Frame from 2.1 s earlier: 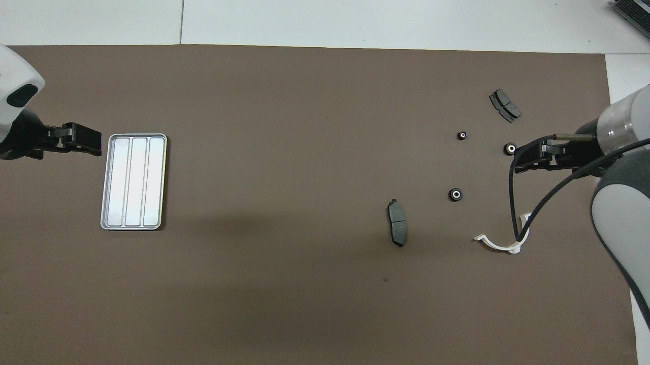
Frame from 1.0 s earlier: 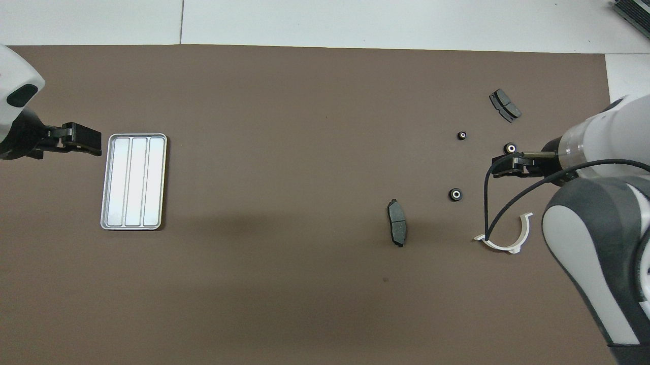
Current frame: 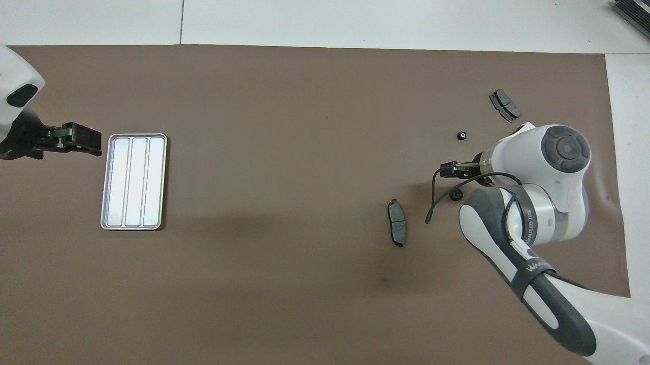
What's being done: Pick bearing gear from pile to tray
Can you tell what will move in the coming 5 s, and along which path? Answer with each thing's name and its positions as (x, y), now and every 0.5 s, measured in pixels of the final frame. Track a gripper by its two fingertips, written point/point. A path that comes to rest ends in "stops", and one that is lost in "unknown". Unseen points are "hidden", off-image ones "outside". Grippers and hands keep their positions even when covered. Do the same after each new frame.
black bearing gear: (456, 195) (456, 195) (456, 195) (452, 190) hidden hidden hidden hidden hidden (266, 200) (266, 200)
robot's left gripper: (95, 148)/(39, 151) (95, 148)/(39, 151) (95, 148)/(39, 151) (95, 148)/(39, 151) (95, 148)/(39, 151) (95, 148)/(39, 151) (95, 148)/(39, 151) (96, 148)/(40, 151) (96, 148)/(40, 151) (177, 158)/(127, 162) (257, 186)/(218, 190)
robot's right gripper: (480, 176)/(445, 174) (475, 187)/(441, 186) (458, 190)/(444, 190) (455, 184)/(442, 184) (400, 176)/(387, 174) (331, 175)/(318, 172) (287, 179)/(275, 174) (273, 196)/(261, 192) (289, 190)/(256, 180) (359, 162)/(322, 149) (468, 162)/(427, 155)

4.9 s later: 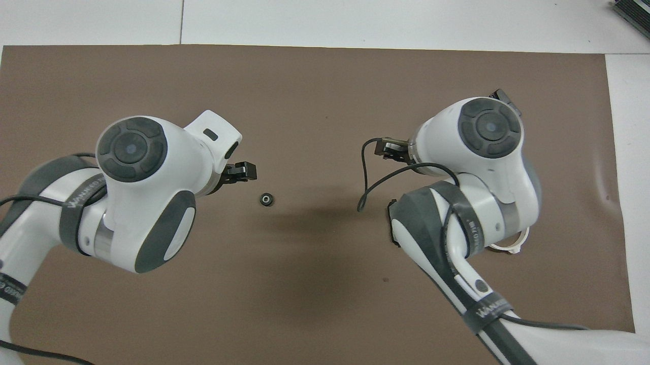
black bearing gear: (266, 200) hidden hidden hidden hidden hidden (134, 181) (133, 188) (132, 188) (132, 188) hidden
robot's left gripper: (248, 177)/(206, 182) (283, 193)/(247, 195) (283, 194)/(257, 196) (277, 196)/(259, 198) (272, 196)/(259, 197) (210, 166)/(197, 168) (137, 173)/(123, 174) (135, 181)/(109, 181) (159, 158)/(122, 157) (197, 147)/(161, 150) (219, 136)/(186, 143)
robot's right gripper: (439, 165)/(398, 155) (528, 156)/(487, 155) (541, 148)/(504, 150) (532, 146)/(499, 147) (522, 147)/(503, 146) (514, 143)/(502, 142) (455, 139)/(442, 136) (392, 150)/(379, 145) (328, 170)/(316, 165) (302, 184)/(290, 178) (306, 191)/(286, 182)

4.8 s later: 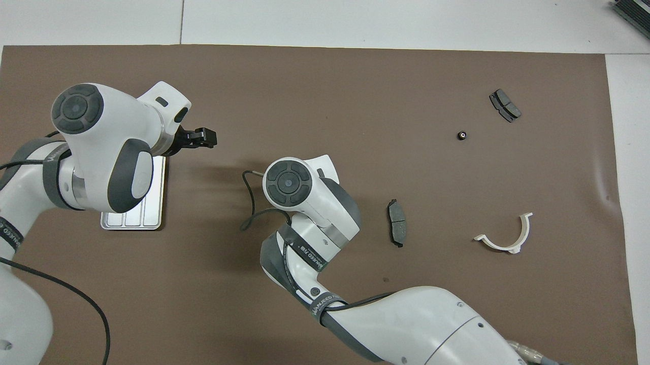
black bearing gear: hidden (295, 194) (295, 194) (295, 194) hidden hidden (165, 152) (155, 171) (149, 197) (151, 205) (151, 205)
robot's left gripper: (209, 141)/(174, 146) (240, 133)/(209, 140) (290, 155)/(262, 160) (304, 183)/(280, 185) (299, 190)/(284, 190) (291, 185)/(278, 186) (201, 145)/(188, 147) (144, 173)/(131, 174) (152, 199)/(137, 199) (160, 185)/(122, 185) (186, 160)/(147, 161)
robot's right gripper: (302, 190)/(290, 185) (325, 178)/(292, 163) (405, 156)/(368, 143) (485, 158)/(443, 153) (511, 151)/(469, 152) (502, 137)/(465, 137) (488, 128)/(456, 127) (478, 132)/(455, 132) (473, 134)/(456, 134) (466, 129)/(458, 128) (418, 130)/(409, 129)

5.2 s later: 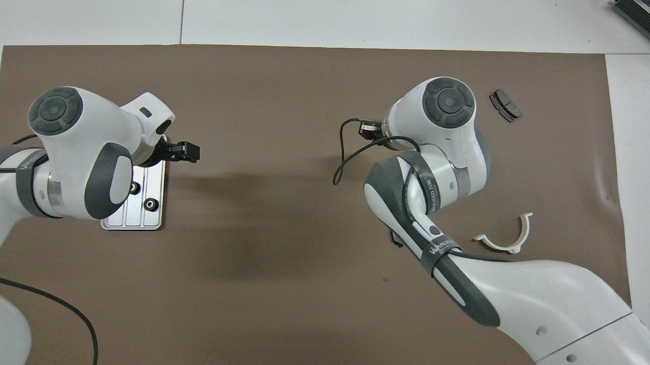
robot's left gripper: (191, 156)/(153, 158) (191, 153)/(153, 156) (193, 151)/(155, 154) (218, 143)/(182, 149) (288, 169)/(255, 173) (298, 192)/(272, 193) (294, 197)/(276, 198) (290, 195)/(277, 196) (289, 192)/(278, 192) (284, 189)/(275, 190) (275, 179)/(266, 180)
robot's right gripper: (386, 141)/(377, 139) (327, 171)/(318, 168) (291, 195)/(282, 192) (316, 183)/(285, 171) (407, 156)/(369, 142) (503, 147)/(457, 136) (573, 144)/(519, 141) (569, 157)/(516, 154) (565, 163)/(513, 160) (563, 174)/(511, 172) (574, 170)/(522, 167)

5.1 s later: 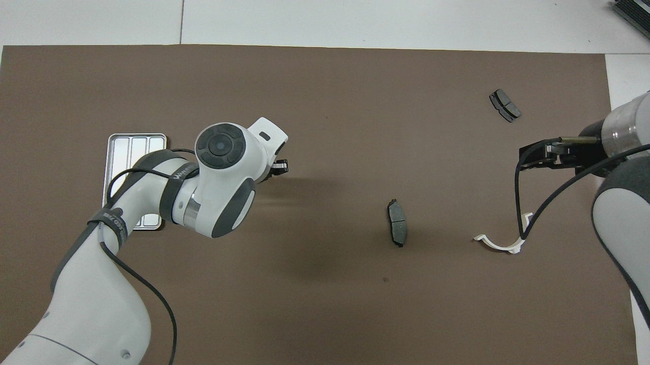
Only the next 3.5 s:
small black bearing gear: hidden hidden (121, 171) (112, 196) (116, 204) stops
robot's left gripper: (269, 172)/(260, 173) (176, 142)/(167, 143) (121, 167)/(112, 167) (112, 193)/(103, 192) (123, 195)/(94, 191) (109, 154)/(71, 151) (93, 141)/(49, 141) (78, 133)/(23, 135)

